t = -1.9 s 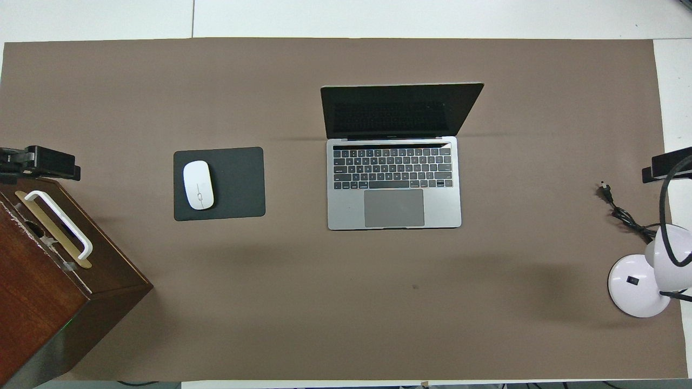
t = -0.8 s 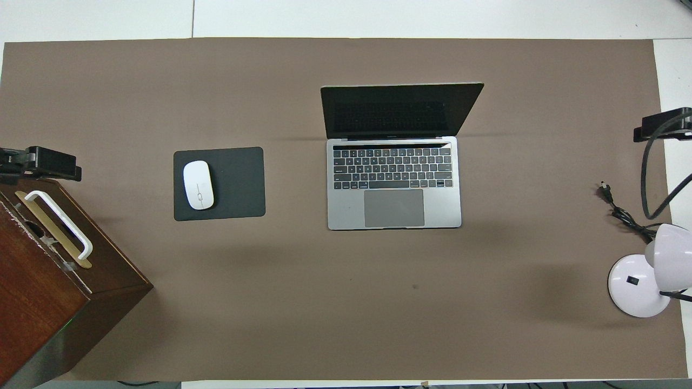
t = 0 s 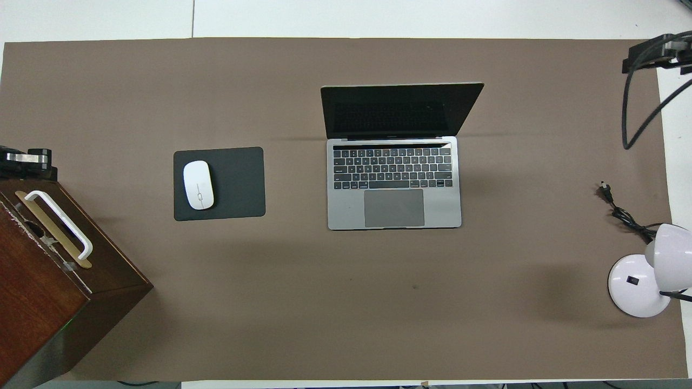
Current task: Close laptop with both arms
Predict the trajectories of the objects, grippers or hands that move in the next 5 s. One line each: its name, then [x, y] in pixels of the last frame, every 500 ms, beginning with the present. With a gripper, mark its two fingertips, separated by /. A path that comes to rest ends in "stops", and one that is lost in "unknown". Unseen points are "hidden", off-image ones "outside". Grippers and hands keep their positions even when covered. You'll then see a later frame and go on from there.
silver laptop: [397, 156] [397, 156] [397, 156] [397, 156] [397, 156] [397, 156] [397, 156] [397, 156] [397, 158] [397, 165] [397, 175]
robot's left gripper: [51, 173]/[44, 174] [55, 141]/[55, 141] [123, 125]/[122, 125] [214, 150]/[214, 150] [291, 193]/[290, 193] [326, 204]/[326, 204] [338, 209]/[337, 209] stops
robot's right gripper: [684, 68]/[629, 67] [613, 13]/[573, 16] outside [486, 5]/[486, 5] [442, 24]/[441, 24] [410, 41]/[410, 40] [388, 58]/[388, 58] [395, 72]/[394, 72] [397, 90]/[397, 90] [399, 107]/[399, 107] [398, 128]/[398, 128]

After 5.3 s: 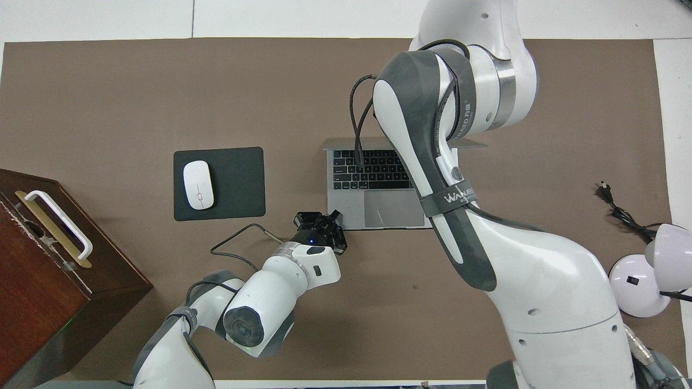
robot's left gripper: [337, 211]/[336, 211] [336, 211]/[336, 211] [336, 211]/[336, 211] [336, 211]/[336, 211] [336, 211]/[336, 211] [336, 211]/[336, 211] [336, 211]/[336, 211] [336, 211]/[336, 211] [336, 211]/[336, 211] [332, 214]/[332, 214] [316, 230]/[316, 230]
robot's right gripper: [398, 138]/[397, 138] [411, 159]/[410, 159] [400, 169]/[400, 169] [390, 171]/[390, 171] [387, 172]/[387, 172] [385, 175]/[384, 175] [385, 175]/[384, 175] [393, 178]/[393, 178] [419, 160]/[419, 160] [514, 115]/[514, 115] [613, 109]/[613, 109]

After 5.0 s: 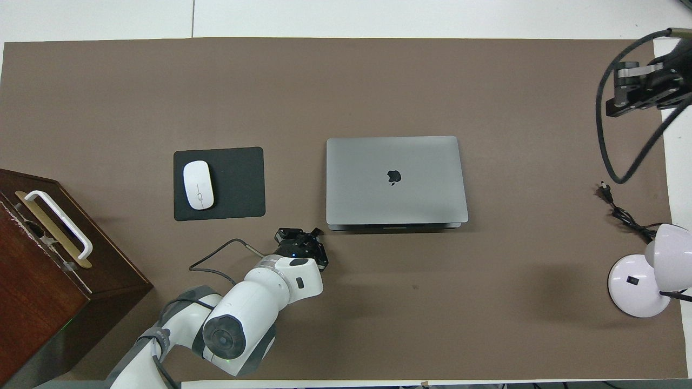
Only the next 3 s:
robot's left gripper: [317, 229]/[317, 229] [280, 243]/[280, 243] [205, 229]/[190, 224] [128, 203]/[78, 204] [66, 176]/[11, 183] [45, 166]/outside [48, 179]/outside
robot's right gripper: [611, 109]/[611, 109] [683, 129]/[677, 129] [673, 160]/[630, 158] [689, 173]/[628, 169] outside/[637, 164] outside/[642, 165] outside/[641, 169]

